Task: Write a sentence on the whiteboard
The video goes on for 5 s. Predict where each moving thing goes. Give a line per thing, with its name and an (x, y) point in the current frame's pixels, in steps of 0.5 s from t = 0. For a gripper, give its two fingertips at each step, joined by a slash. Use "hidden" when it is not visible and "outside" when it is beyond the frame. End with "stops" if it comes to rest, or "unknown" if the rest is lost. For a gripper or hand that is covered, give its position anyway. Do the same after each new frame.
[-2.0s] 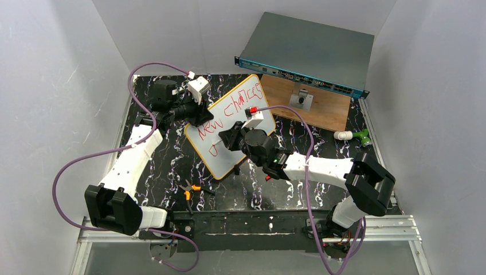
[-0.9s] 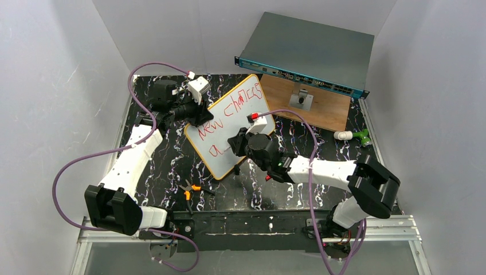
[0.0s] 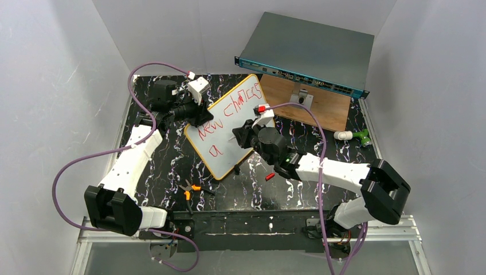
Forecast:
white marker with red tip: (238, 135) (234, 133) (232, 134) (232, 134) (236, 135) (238, 130) (239, 128) (242, 129) (244, 128) (245, 122) (252, 123)
robot's right gripper: (234, 129)/(236, 129) (228, 127)/(231, 127) (227, 128)/(229, 127) (229, 128)/(231, 127) (231, 129)/(234, 129) (235, 121)/(237, 121) (235, 121)/(237, 121) (240, 124)/(242, 124) (240, 114)/(242, 114) (245, 119)/(247, 119) (251, 116)/(254, 116)

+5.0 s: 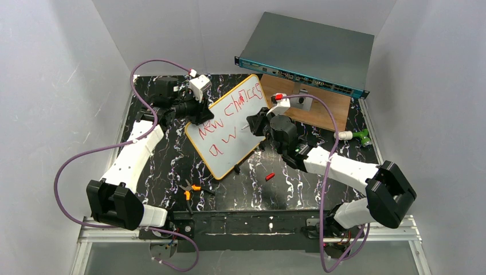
white marker with red tip: (252, 123) (252, 122) (251, 119) (248, 119) (248, 125) (252, 120) (251, 115) (253, 118) (260, 124) (260, 116) (259, 110)
robot's right gripper: (249, 117)/(251, 117) (252, 117)/(254, 117) (246, 113)/(248, 113) (243, 114)/(245, 114) (243, 119)/(245, 119) (249, 120)/(251, 120) (249, 111)/(251, 111) (246, 108)/(248, 108) (255, 119)/(257, 120) (258, 113)/(260, 113) (258, 107)/(260, 108)

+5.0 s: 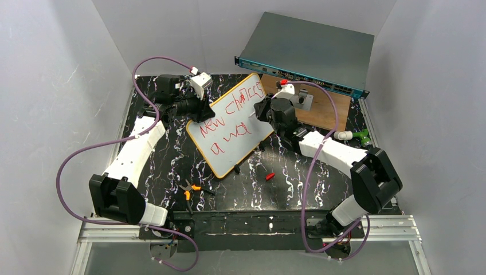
white marker with red tip: (259, 109) (259, 112) (262, 118) (261, 111) (257, 104) (257, 102) (260, 106) (266, 110) (265, 112) (265, 109) (269, 105)
robot's right gripper: (256, 104)/(258, 105) (256, 107)/(258, 108) (259, 115)/(261, 115) (257, 103)/(260, 104) (254, 96)/(256, 97) (255, 97)/(257, 97) (258, 100)/(260, 100) (264, 105)/(266, 106) (261, 106)/(263, 106) (264, 102)/(266, 103) (268, 100)/(271, 101)

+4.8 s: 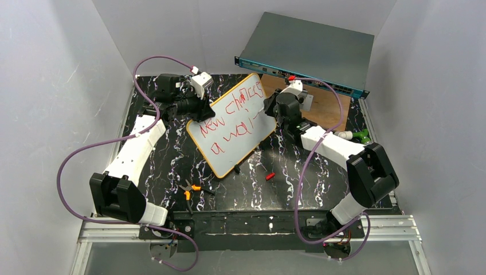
white marker with red tip: (268, 106) (271, 103) (267, 99) (264, 101) (267, 105) (271, 109) (275, 111) (275, 113) (277, 115) (288, 121) (301, 133)
robot's right gripper: (266, 100)/(268, 101) (269, 97)/(271, 98) (265, 93)/(267, 94) (262, 96)/(265, 97) (266, 112)/(268, 113) (268, 110)/(270, 110) (270, 105)/(272, 106) (274, 107)/(276, 107) (272, 109)/(274, 110) (279, 111)/(281, 112) (295, 120)/(297, 121)

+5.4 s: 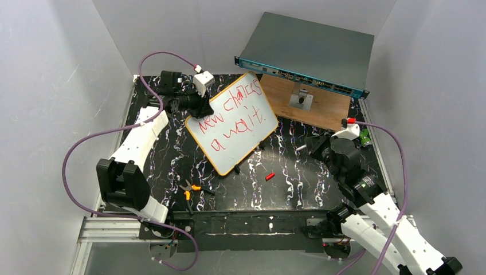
white marker with red tip: (309, 144) (310, 147) (309, 147) (309, 148) (309, 148) (309, 149) (308, 149) (308, 148) (310, 147) (316, 147) (323, 151)
robot's left gripper: (210, 110)/(212, 112) (205, 111)/(209, 115) (203, 111)/(208, 116) (202, 111)/(208, 116) (196, 113)/(210, 127) (191, 114)/(206, 128) (178, 106)/(196, 117) (152, 104)/(177, 111) (172, 120)/(194, 133) (209, 118)/(226, 124) (231, 135)/(246, 148)
robot's right gripper: (307, 138)/(309, 139) (308, 140)/(310, 141) (307, 142)/(309, 143) (307, 142)/(309, 143) (307, 143)/(309, 144) (307, 143)/(309, 144) (306, 143)/(308, 144) (306, 142)/(308, 143) (309, 140)/(311, 141) (318, 141)/(320, 142) (325, 145)/(327, 146)

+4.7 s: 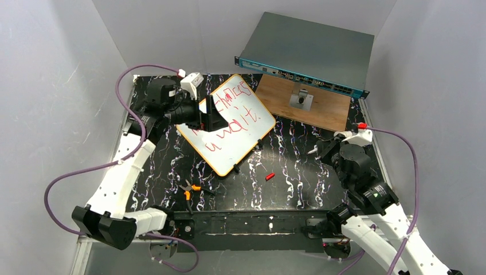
white marker with red tip: (320, 149) (325, 152) (329, 156) (333, 158) (336, 160) (337, 159) (337, 158) (337, 157) (337, 155) (332, 145) (318, 139)
red marker cap: (270, 176) (270, 176) (270, 176) hidden hidden hidden hidden hidden (272, 178) (265, 185) (270, 178)
robot's left gripper: (212, 120)/(227, 124) (235, 140)/(249, 154) (258, 166)/(265, 179) (270, 173)/(275, 186) (269, 174)/(273, 185) (270, 173)/(273, 183) (270, 174)/(273, 182) (268, 173)/(271, 180) (267, 177)/(268, 179) (268, 181)/(268, 181) (264, 187)/(264, 187)
robot's right gripper: (319, 142)/(321, 143) (325, 145)/(327, 146) (330, 148)/(332, 149) (333, 151)/(335, 152) (333, 151)/(335, 153) (335, 151)/(337, 152) (337, 150)/(340, 151) (337, 150)/(339, 151) (337, 149)/(339, 151) (334, 144)/(336, 145) (326, 132)/(328, 133)

